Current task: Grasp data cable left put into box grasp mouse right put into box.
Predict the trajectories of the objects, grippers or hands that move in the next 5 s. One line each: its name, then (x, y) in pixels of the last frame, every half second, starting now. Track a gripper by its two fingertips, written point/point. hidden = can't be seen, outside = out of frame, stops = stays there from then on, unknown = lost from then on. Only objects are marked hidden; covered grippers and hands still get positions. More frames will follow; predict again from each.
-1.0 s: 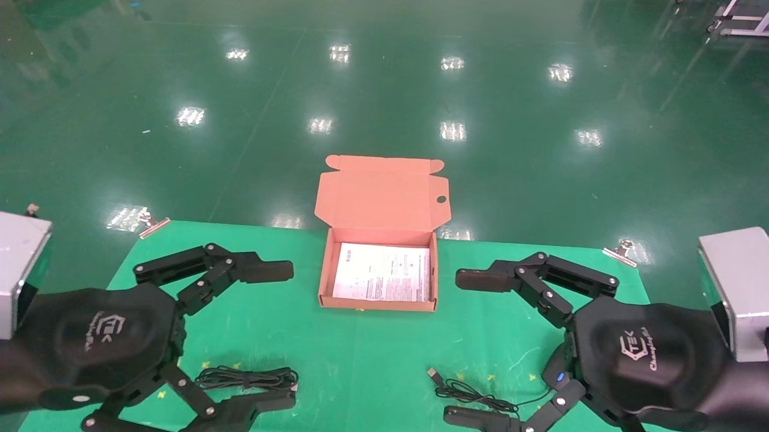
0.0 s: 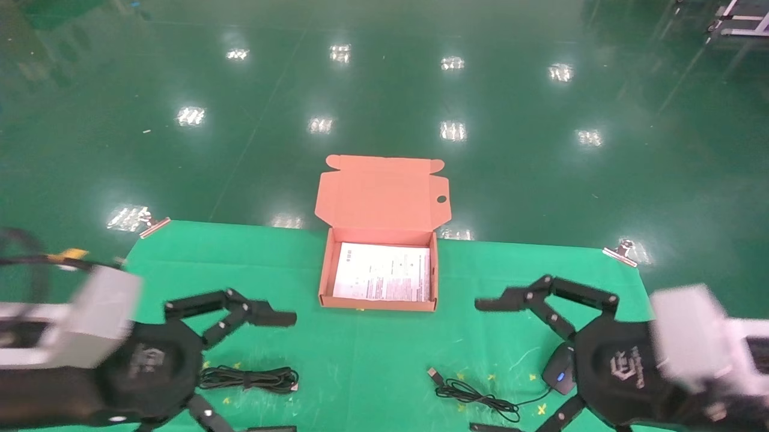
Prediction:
black coiled data cable: (248, 379) (248, 379) (248, 379) (248, 379) (248, 379) (248, 379) (248, 379) (249, 376) (246, 356) (243, 319) (262, 210)
black wired mouse: (561, 368) (561, 368) (561, 368) (561, 368) hidden hidden hidden hidden hidden (561, 353) (483, 224)
robot's left gripper: (289, 421)/(293, 333) outside/(272, 376) (233, 429)/(245, 374) (230, 420)/(235, 371) (241, 413)/(242, 367) (240, 407)/(240, 363) (243, 404)/(243, 370) (245, 395)/(245, 381) (245, 387)/(245, 382) (238, 324)/(239, 319) (255, 219)/(255, 214)
robot's right gripper: (479, 428)/(477, 335) outside/(497, 380) outside/(506, 377) (510, 422)/(493, 370) (495, 421)/(481, 371) (492, 417)/(480, 370) (489, 412)/(480, 376) (484, 402)/(480, 387) (485, 393)/(484, 389) (518, 313)/(518, 309) (499, 150)/(500, 146)

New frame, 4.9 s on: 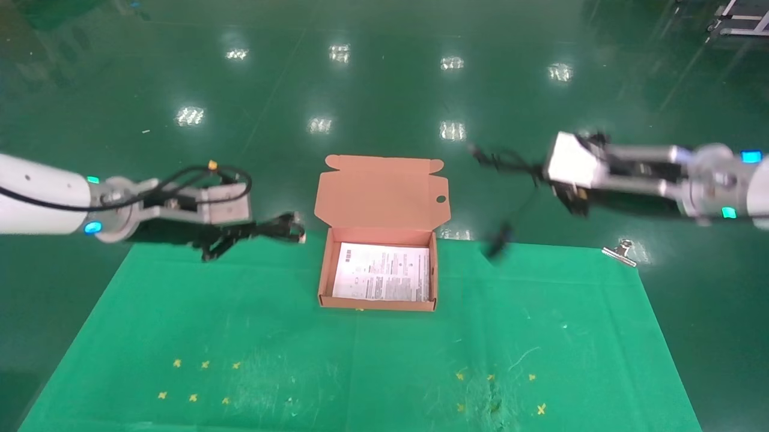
black coiled data cable: (256, 229) (286, 133) (241, 139) (195, 144) (188, 146) (190, 146) (213, 160) (241, 177) (297, 196) (371, 226) (382, 258)
black wired mouse: (499, 240) (422, 162) (401, 189) (380, 217) (375, 243) (373, 268) (375, 278) (379, 283) stops
robot's left gripper: (250, 240)/(249, 235) (273, 151)/(272, 146) (254, 134)/(253, 130) (189, 155)/(187, 151) (172, 160)/(170, 156) (172, 161)/(170, 157) (176, 164)/(174, 160) (217, 188)/(216, 184) (290, 209)/(289, 205) (359, 236)/(359, 233) (374, 265)/(374, 261)
robot's right gripper: (514, 181)/(515, 178) (426, 70)/(427, 66) (386, 71)/(387, 67) (371, 133)/(371, 130) (350, 182)/(351, 179) (373, 217)/(374, 214) (372, 234)/(373, 231) (372, 227)/(374, 220) (412, 208)/(420, 187) (470, 198)/(485, 160) (479, 204)/(496, 160)

